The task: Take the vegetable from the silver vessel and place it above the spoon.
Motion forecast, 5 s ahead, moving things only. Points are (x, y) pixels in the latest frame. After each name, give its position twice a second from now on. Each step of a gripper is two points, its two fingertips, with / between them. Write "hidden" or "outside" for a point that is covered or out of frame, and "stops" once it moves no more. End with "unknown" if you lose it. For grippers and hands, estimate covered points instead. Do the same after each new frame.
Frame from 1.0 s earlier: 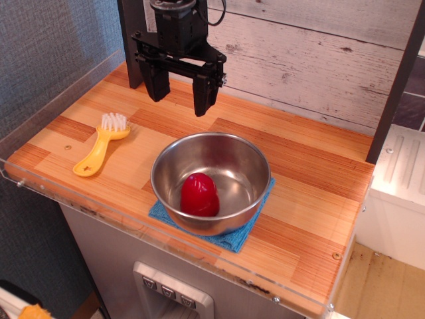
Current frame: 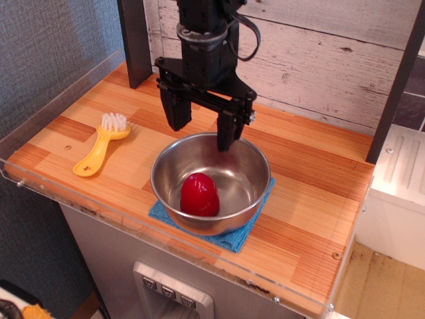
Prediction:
red toy pepper: (200, 196) (204, 198) (212, 201) (214, 182) (209, 124) (193, 97) (187, 95) (185, 104) (183, 112) stops
black robot gripper: (179, 129)/(223, 149) (189, 176)/(233, 199) (199, 192)/(234, 213) (200, 172)/(237, 189) (193, 116)/(233, 129) (177, 91)/(214, 101) (171, 90)/(206, 100) (170, 99)/(203, 107) (166, 109)/(203, 113) (164, 98)/(204, 102) (167, 74)/(207, 81)

